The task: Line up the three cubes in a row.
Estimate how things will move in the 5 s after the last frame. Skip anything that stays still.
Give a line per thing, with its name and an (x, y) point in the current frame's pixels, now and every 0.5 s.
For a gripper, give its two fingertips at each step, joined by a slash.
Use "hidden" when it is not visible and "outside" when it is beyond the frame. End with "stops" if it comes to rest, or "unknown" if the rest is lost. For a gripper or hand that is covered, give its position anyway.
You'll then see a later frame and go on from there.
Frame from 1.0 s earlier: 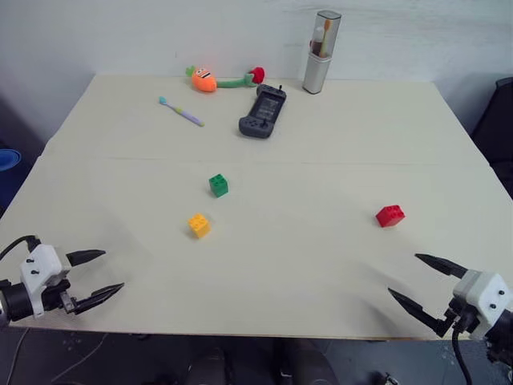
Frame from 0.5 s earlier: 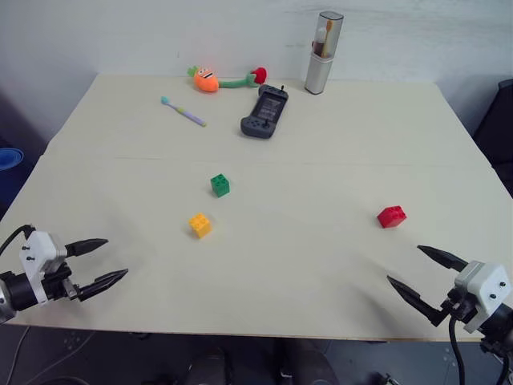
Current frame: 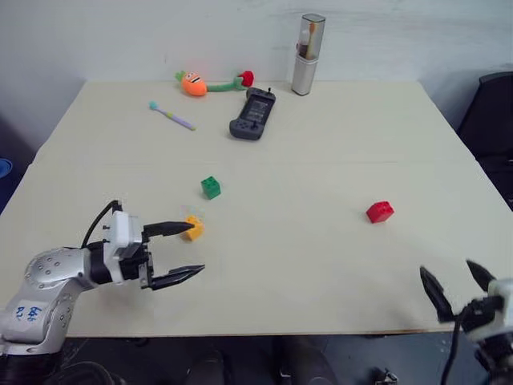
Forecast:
red toy brick: (380, 212) (392, 215) (374, 213) (326, 255) (325, 254) (331, 256) stops
green toy brick: (211, 188) (219, 185) (219, 185) (219, 185) (219, 185) (225, 184) (223, 184) (235, 171) (258, 193) (283, 244) (287, 254)
yellow toy brick: (192, 228) (200, 225) (200, 225) (200, 225) (200, 225) (205, 223) (204, 223) (205, 222) (206, 222) hidden hidden
left gripper: (195, 225)/(205, 265) (208, 221)/(218, 261) (204, 221)/(216, 261) (201, 229)/(212, 266) (146, 235)/(162, 267) (157, 181)/(178, 204) (211, 166)/(230, 183) (238, 160)/(251, 177) (262, 184)/(267, 206) (288, 237)/(290, 256) (246, 237)/(252, 260)
right gripper: (467, 260)/(422, 266) (390, 207)/(370, 213) (364, 205)/(354, 218) (314, 249)/(316, 266) (329, 221)/(330, 265) (367, 205)/(349, 246) (373, 196)/(348, 235) (374, 197)/(349, 236) (373, 217)/(352, 257) (370, 231)/(355, 274) (365, 230)/(351, 274)

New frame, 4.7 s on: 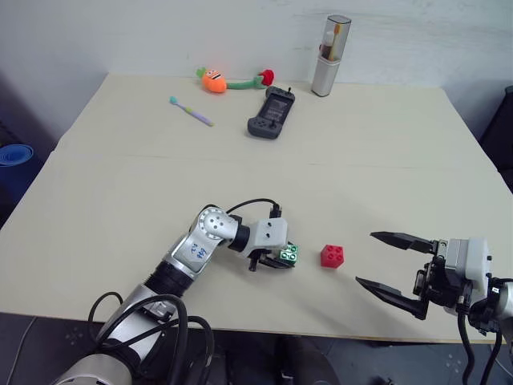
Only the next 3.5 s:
yellow toy brick: hidden hidden (207, 221) (212, 226) (218, 231) (228, 234) (234, 239) (240, 244)
left gripper: (293, 247)/(295, 265) (215, 231)/(223, 257) (131, 217)/(147, 248) (170, 220)/(180, 246) (208, 223)/(212, 244) (221, 224)/(221, 245) (204, 224)/(203, 251) (186, 223)/(185, 256)
right gripper: (370, 234)/(355, 278) (362, 228)/(349, 272) (354, 225)/(343, 270) (355, 228)/(344, 274) (357, 232)/(346, 278) (362, 234)/(351, 279) (371, 234)/(360, 280) (379, 235)/(369, 281)

